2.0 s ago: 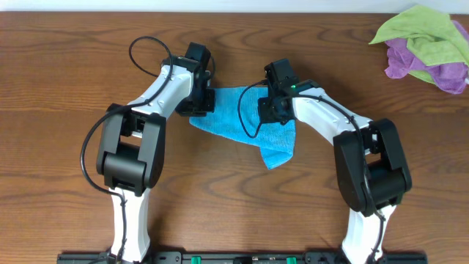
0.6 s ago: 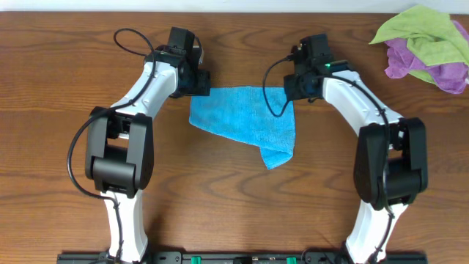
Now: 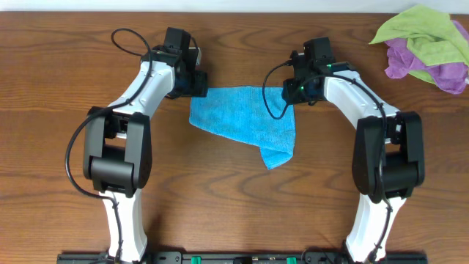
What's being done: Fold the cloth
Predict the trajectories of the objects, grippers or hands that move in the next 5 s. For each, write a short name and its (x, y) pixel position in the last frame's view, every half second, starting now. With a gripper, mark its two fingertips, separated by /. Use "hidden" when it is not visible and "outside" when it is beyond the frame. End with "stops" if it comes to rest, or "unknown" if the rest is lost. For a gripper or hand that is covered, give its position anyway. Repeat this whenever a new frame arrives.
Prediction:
blue cloth: (248, 117) (248, 117) (248, 117) (248, 117) (248, 117) (248, 117) (249, 109) (248, 81) (245, 69) (236, 59) (234, 58)
robot's left gripper: (188, 89)/(206, 90) (189, 92)/(206, 92) (191, 93)/(207, 93) (192, 93)/(208, 93) (193, 93)/(208, 93) (201, 95)/(202, 95) (201, 82)/(202, 82) (200, 43)/(200, 43) (193, 32)/(194, 32) (185, 23)/(186, 23) (179, 29)/(180, 29)
robot's right gripper: (282, 96)/(295, 95) (283, 96)/(293, 95) (283, 96)/(292, 94) (281, 97)/(291, 95) (281, 96)/(290, 94) (284, 95)/(284, 95) (285, 74)/(285, 74) (286, 50)/(286, 50) (287, 37)/(287, 37) (291, 27)/(291, 27) (296, 32)/(296, 32)

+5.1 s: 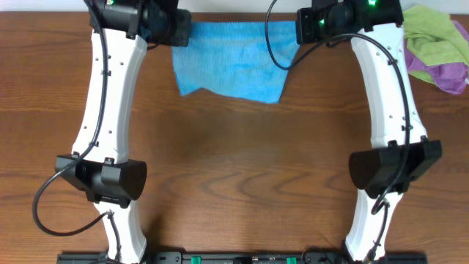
blue cloth: (234, 59) (238, 87) (243, 116) (247, 139) (245, 137) (245, 130) (245, 129) (244, 130) (244, 128) (244, 126) (244, 124)
robot's left gripper: (180, 33)/(181, 33) (170, 43)/(172, 43) (170, 93)/(171, 94) (179, 125)/(180, 125) (187, 105)/(188, 106) (188, 96)/(189, 96) (192, 91)/(193, 92) (174, 90)/(200, 93) (164, 86)/(199, 89) (163, 110)/(191, 111) (162, 159)/(192, 162)
robot's right gripper: (297, 34)/(297, 34) (299, 43)/(299, 43) (313, 80)/(313, 80) (318, 119)/(318, 119) (308, 104)/(308, 104) (300, 95)/(300, 95) (299, 93)/(299, 93) (293, 91)/(313, 90) (294, 87)/(325, 85) (304, 110)/(339, 107) (313, 152)/(351, 153)

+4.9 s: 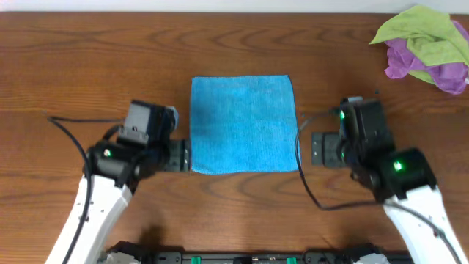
robot's left gripper: (160, 150)/(190, 151) (170, 172)/(200, 173) (181, 174)/(209, 174) (184, 170)/(211, 170) (184, 170)/(213, 169) (184, 170)/(214, 168) (188, 164)/(213, 163) (186, 169)/(210, 166) (189, 169)/(213, 166) (190, 168)/(212, 165) (194, 169)/(206, 167)
robot's right gripper: (313, 143)/(352, 142) (300, 172)/(332, 175) (289, 172)/(318, 176) (294, 167)/(320, 172) (286, 165)/(313, 168) (286, 165)/(312, 168) (288, 162)/(312, 163) (290, 159)/(312, 160) (289, 164)/(307, 165) (285, 163)/(300, 164) (285, 164)/(296, 165)

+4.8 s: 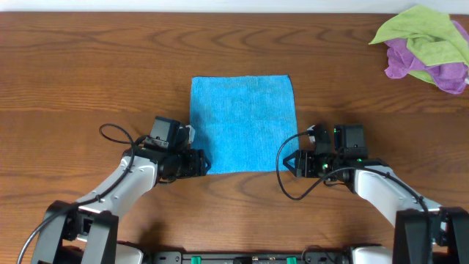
blue cloth: (244, 124) (244, 125) (244, 123) (244, 116) (244, 109) (243, 104) (243, 103) (243, 100) (243, 97) stops
robot's left gripper: (191, 168)/(210, 166) (200, 166)/(201, 166) (201, 163)/(202, 163) (205, 147)/(205, 147) (201, 131)/(201, 131) (198, 118)/(199, 118) (204, 110)/(204, 110) (204, 98)/(204, 98) (191, 84)/(191, 84) (192, 86)/(193, 86) (196, 80)/(196, 80)
robot's right gripper: (284, 163)/(297, 164) (291, 167)/(291, 167) (291, 165)/(291, 165) (286, 145)/(286, 145) (287, 131)/(287, 131) (288, 117)/(288, 117) (282, 110)/(282, 110) (280, 97)/(280, 97) (284, 85)/(284, 85) (283, 88)/(283, 88) (285, 84)/(285, 84)

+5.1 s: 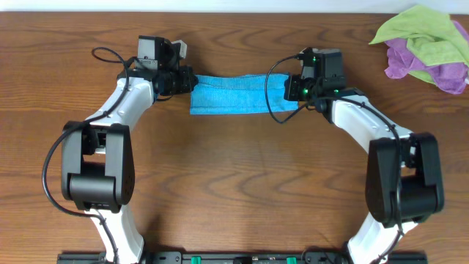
robot's left gripper: (196, 80)/(197, 80) (194, 82)/(194, 82) (195, 88)/(196, 88) (182, 90)/(206, 87) (180, 91)/(206, 87) (176, 85)/(205, 83) (191, 98)/(221, 99) (176, 108)/(207, 113) (195, 90)/(213, 92) (209, 93)/(211, 93) (208, 91)/(209, 91)
robot's right gripper: (285, 84)/(285, 84) (283, 84)/(283, 84) (282, 89)/(282, 89) (276, 90)/(287, 91) (275, 84)/(300, 88) (282, 85)/(308, 88) (300, 95)/(327, 96) (307, 112)/(338, 111) (294, 102)/(316, 101) (299, 106)/(299, 106) (292, 92)/(292, 92)

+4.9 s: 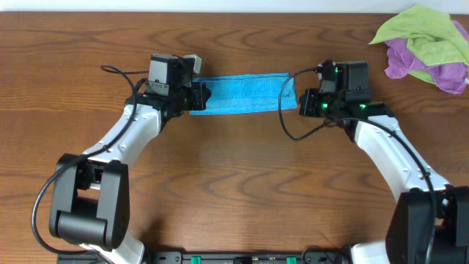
robot's right gripper: (297, 97)/(297, 97) (289, 90)/(289, 90) (288, 91)/(288, 91) (289, 92)/(289, 92) (284, 86)/(303, 86) (288, 89)/(304, 93) (286, 92)/(301, 98) (283, 92)/(299, 98) (275, 89)/(288, 95) (281, 88)/(287, 91) (284, 88)/(284, 88)

